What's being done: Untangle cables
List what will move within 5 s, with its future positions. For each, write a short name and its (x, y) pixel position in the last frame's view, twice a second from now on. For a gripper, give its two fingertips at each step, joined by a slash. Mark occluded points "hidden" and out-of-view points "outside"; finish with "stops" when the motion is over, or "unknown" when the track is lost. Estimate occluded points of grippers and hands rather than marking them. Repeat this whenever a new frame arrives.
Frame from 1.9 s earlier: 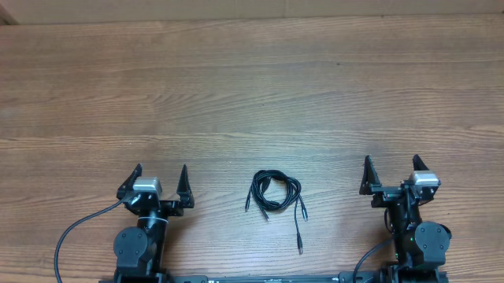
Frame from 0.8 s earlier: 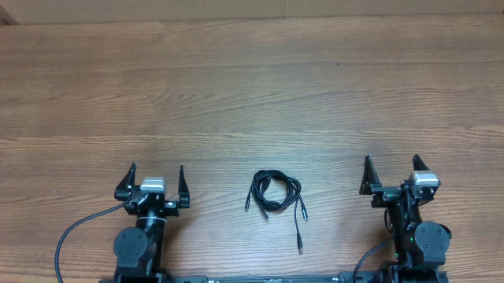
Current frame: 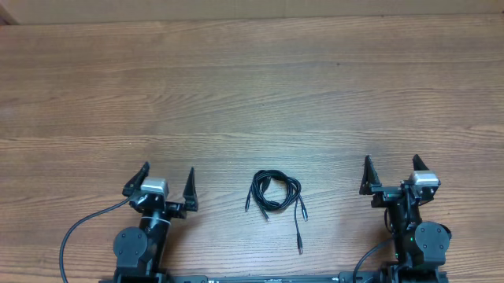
black tangled cable bundle: (276, 193) (276, 193) (276, 193) (276, 193) (276, 193) (276, 193) (276, 193) (275, 194) (267, 196) (266, 189) (266, 189)
robot's left gripper: (151, 164)/(192, 170) (154, 168)/(196, 178) (156, 166)/(199, 179) (181, 165)/(217, 173) (208, 174)/(235, 174) (233, 170)/(263, 179) (236, 170)/(264, 184) (257, 183)/(259, 184) (251, 178)/(252, 178) (248, 169)/(249, 169) (248, 170)/(248, 170)

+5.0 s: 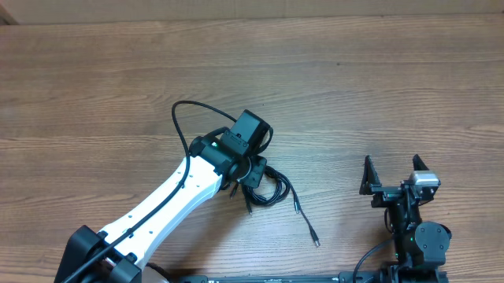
black tangled cable bundle: (266, 189) (266, 189) (266, 189) (266, 189) (266, 189) (266, 189) (266, 189) (266, 189) (266, 189) (267, 185) (263, 174)
robot's left gripper: (248, 170)/(248, 170) (239, 176)/(239, 176) (234, 180)/(234, 180) (237, 185)/(237, 185) (241, 179)/(241, 179) (242, 179)/(242, 179) (231, 175)/(261, 172) (237, 170)/(256, 172) (236, 169)/(248, 170) (236, 174)/(247, 175) (239, 170)/(240, 170)
robot's right gripper: (369, 158)/(412, 157) (369, 158)/(412, 157) (369, 158)/(412, 157) (367, 159)/(410, 157) (332, 185)/(338, 180) (329, 200)/(328, 188) (334, 172)/(336, 169) (331, 158)/(335, 158) (330, 159)/(334, 160) (329, 160)/(333, 162) (326, 165)/(335, 171)

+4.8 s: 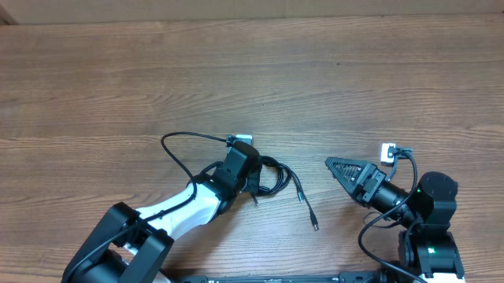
black tangled cable bundle: (269, 178) (250, 165) (253, 180) (258, 188) (262, 194) (254, 185) (251, 183) (249, 184) (237, 181) (242, 185) (248, 190)
robot's left gripper: (246, 168)/(247, 168) (223, 154)/(224, 155) (229, 165)/(230, 165) (247, 174)/(247, 174) (245, 174)/(245, 174) (231, 166)/(231, 166) (231, 168)/(231, 168) (231, 165)/(231, 165) (186, 158)/(186, 158) (228, 152)/(229, 152) (233, 163)/(233, 163)
robot's right gripper: (327, 163)/(334, 171) (326, 165)/(337, 171) (324, 177)/(329, 169) (310, 188)/(318, 178) (273, 184)/(279, 178) (260, 194)/(270, 186) (267, 179)/(279, 172) (266, 184)/(266, 184) (272, 189)/(272, 189) (265, 196)/(270, 191) (263, 194)/(272, 186)

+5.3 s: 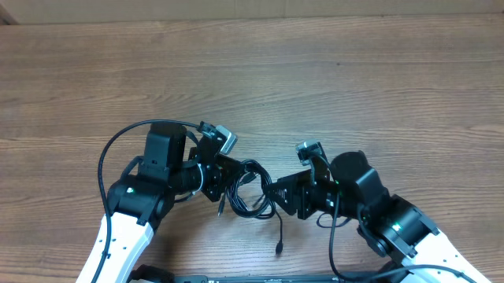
black tangled cable bundle: (251, 192) (254, 193) (254, 195) (267, 173) (266, 165) (262, 162) (257, 161) (253, 160) (246, 158) (244, 170) (250, 186)
robot's left gripper: (242, 168)/(242, 168) (252, 168)/(252, 169) (235, 151)/(262, 165) (215, 179)/(246, 168) (215, 192)/(240, 166) (235, 183)/(250, 161) (238, 178)/(249, 160) (248, 169)/(249, 168) (237, 153)/(238, 153) (229, 159)/(230, 160) (244, 176)/(245, 176)
robot's right gripper: (266, 189)/(277, 183) (269, 183)/(269, 182) (270, 183)/(270, 183) (284, 166)/(284, 166) (284, 159)/(284, 159) (279, 156)/(279, 156) (272, 160)/(272, 160) (273, 162)/(273, 162) (261, 184)/(266, 183) (266, 185)/(280, 178) (266, 167)/(281, 155)

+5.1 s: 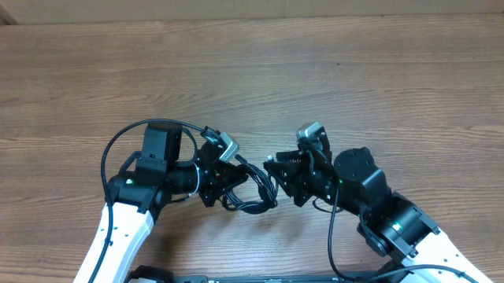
black tangled cable bundle: (251, 189) (257, 189) (247, 171) (243, 169) (243, 169) (241, 167) (236, 164) (238, 162) (233, 159) (230, 160) (230, 163)
robot's left gripper: (245, 176)/(246, 177) (255, 173)/(255, 174) (245, 154)/(245, 154) (237, 155)/(237, 155) (238, 156)/(238, 156) (236, 154)/(236, 154) (239, 159)/(239, 159) (235, 156)/(235, 156) (217, 156)/(217, 156) (200, 173)/(200, 173) (199, 174)/(199, 174)
robot's right gripper: (267, 164)/(276, 157) (265, 171)/(265, 171) (256, 180)/(272, 176) (269, 163)/(291, 153) (266, 177)/(282, 169) (254, 176)/(255, 175) (244, 171)/(244, 171) (253, 183)/(262, 174) (266, 170)/(294, 168) (269, 172)/(298, 171) (269, 171)/(298, 171)

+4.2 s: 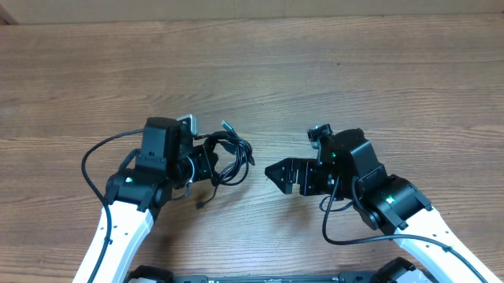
black tangled cable bundle: (230, 159) (230, 162) (230, 164) (231, 168) (234, 172) (237, 177) (246, 181) (258, 184) (264, 187) (258, 177) (253, 167)
robot's left gripper: (214, 158)/(214, 158) (198, 174)/(198, 174) (200, 174)/(200, 174) (222, 166)/(222, 166) (235, 174)/(235, 174) (234, 181)/(235, 181) (245, 186)/(245, 186) (255, 194)/(255, 194) (255, 189)/(255, 190) (241, 175)/(241, 175) (241, 165)/(241, 166)
robot's right gripper: (269, 172)/(298, 171) (269, 171)/(298, 171) (268, 168)/(297, 167) (254, 178)/(266, 172) (251, 175)/(258, 170) (255, 171)/(256, 171) (258, 152)/(258, 152) (265, 146)/(267, 145) (279, 145)/(293, 142) (288, 160)/(310, 155) (269, 187)/(287, 182)

